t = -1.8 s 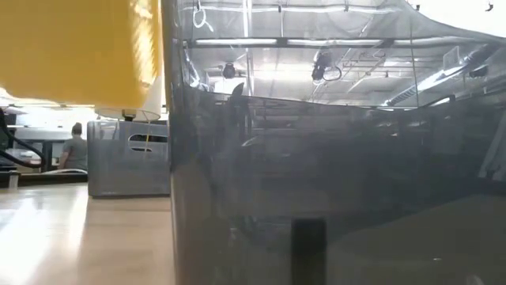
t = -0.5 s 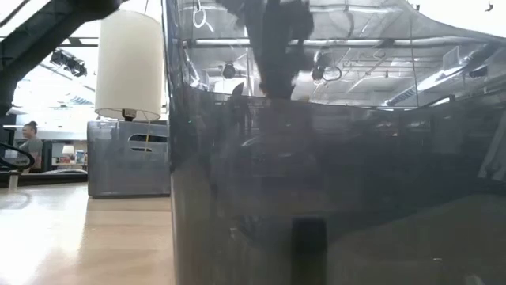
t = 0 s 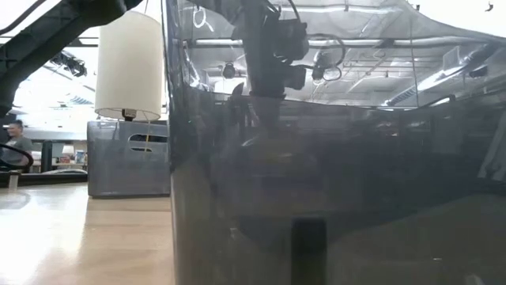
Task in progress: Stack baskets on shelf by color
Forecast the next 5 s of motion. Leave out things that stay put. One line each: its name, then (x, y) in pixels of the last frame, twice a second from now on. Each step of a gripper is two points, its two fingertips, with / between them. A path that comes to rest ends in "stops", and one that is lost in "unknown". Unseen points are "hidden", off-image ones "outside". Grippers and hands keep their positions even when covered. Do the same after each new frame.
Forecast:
black perforated basket: (365, 146) (365, 146) (365, 146) (365, 146) (365, 146) (342, 133) (337, 119) (369, 110) (338, 110) (324, 121) (325, 139)
robot's left gripper: (275, 137)/(276, 136) (279, 116)/(282, 113) (336, 90)/(342, 82) (357, 118)/(358, 114) (344, 128)/(340, 129) (346, 152)/(331, 159) (344, 170)/(343, 172) (365, 86)/(365, 85) (330, 102)/(331, 102) (322, 118)/(323, 118) (315, 126)/(318, 126)

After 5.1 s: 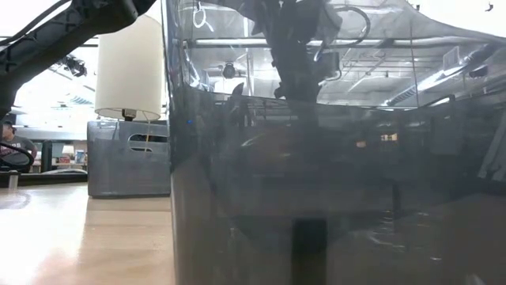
robot's left gripper: (314, 126)/(318, 126) (313, 117)/(324, 116) (284, 120)/(302, 120) (280, 133)/(297, 133) (291, 131)/(306, 131) (308, 86)/(318, 87) (301, 78)/(304, 76) (263, 68)/(262, 67) outside (210, 25)/(210, 25) (160, 78)/(160, 77)

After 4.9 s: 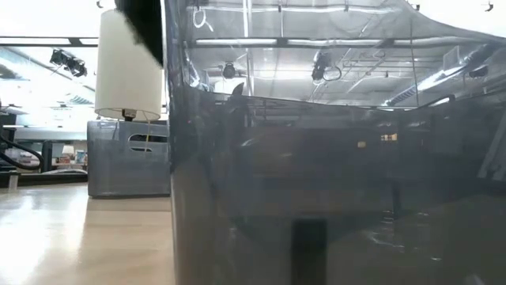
translucent gray basket: (372, 162) (372, 162) (372, 162) (372, 162) (372, 162) (372, 162) (372, 162) (372, 162) (372, 162) (351, 163) (247, 166)
translucent gray basket: (147, 158) (147, 158) (147, 158) (146, 155) (154, 81) (262, 16) (287, 16) (285, 32) (287, 0) (245, 10) (222, 58)
robot's left gripper: (167, 70)/(167, 69) (159, 105)/(165, 98) (162, 141)/(169, 132) (160, 163)/(159, 162) (147, 35)/(147, 35) outside outside outside outside outside outside

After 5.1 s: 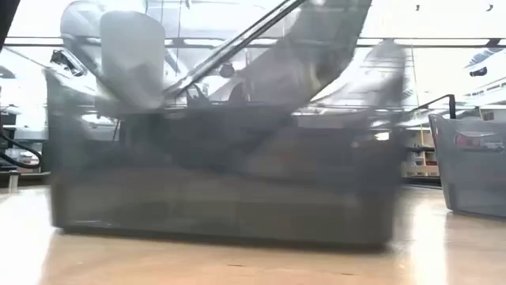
translucent gray basket: (226, 166) (158, 162) (139, 160) (130, 160) (121, 160) stops
translucent gray basket: (217, 67) (168, 82) (147, 91) (135, 91) (123, 91) (123, 97) (126, 123) stops
robot's left gripper: outside (280, 22)/(288, 18) (243, 53)/(256, 47) (245, 8)/(247, 7) (218, 28)/(219, 27) (219, 54)/(254, 38) (246, 34)/(282, 11) outside (405, 5)/outside (424, 96)/(473, 60) (451, 132)/(494, 115)
robot's right gripper: outside outside outside outside outside outside outside/(383, 3) outside outside/(452, 24) (453, 2)/(449, 29) (430, 2)/(430, 25)

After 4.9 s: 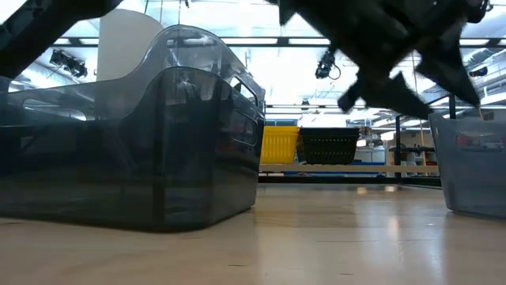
translucent gray basket: (481, 166) (471, 165) (385, 112) (298, 58) (220, 16) (173, 18) (126, 20) (130, 44) (134, 8) (128, 1) (123, 22)
robot's left gripper: (439, 122)/(480, 105) (449, 147)/(460, 145) (395, 77)/(395, 77) (259, 6)/(259, 6) (142, 7)/(143, 7) (86, 36)/(87, 35) (55, 36)/(56, 36) (48, 47)/(51, 46) (52, 6)/(53, 6) outside outside
robot's right gripper: (430, 2)/(430, 25) (431, 3)/(429, 26) outside/(427, 19) outside/(416, 15) outside/(412, 14) outside/(410, 10) outside/(409, 9) outside/(409, 9) outside/(406, 11) outside/(402, 6) outside/(403, 6)

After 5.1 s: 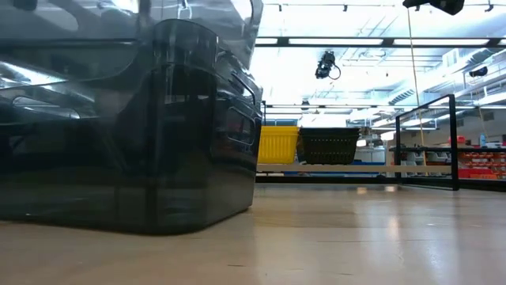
translucent gray basket: (119, 160) (187, 162) (368, 162) (373, 162) (375, 162) (375, 162) (375, 162) (374, 162) (369, 154) (391, 120) (424, 68)
translucent gray basket: (122, 122) (190, 123) (365, 125) (371, 125) (373, 125) (373, 125) (373, 125) (373, 125) (371, 123) (391, 97) (424, 46)
translucent gray basket: (123, 28) (189, 73) (364, 97) (370, 98) (372, 100) (372, 100) (372, 100) (372, 100) (373, 101) (393, 78) (426, 27)
robot's left gripper: (20, 11)/(20, 11) (96, 70)/(99, 69) (242, 101)/(263, 85) (255, 94)/(265, 64) (226, 70)/(232, 37) (227, 21)/outside outside outside outside outside outside
robot's right gripper: outside/(403, 6) outside/(403, 6) outside/(403, 6) outside/(414, 6) outside/(424, 14) outside outside/(482, 35) outside/(483, 112) (504, 137)/(497, 137) (466, 73)/(462, 75) (480, 26)/(477, 28)

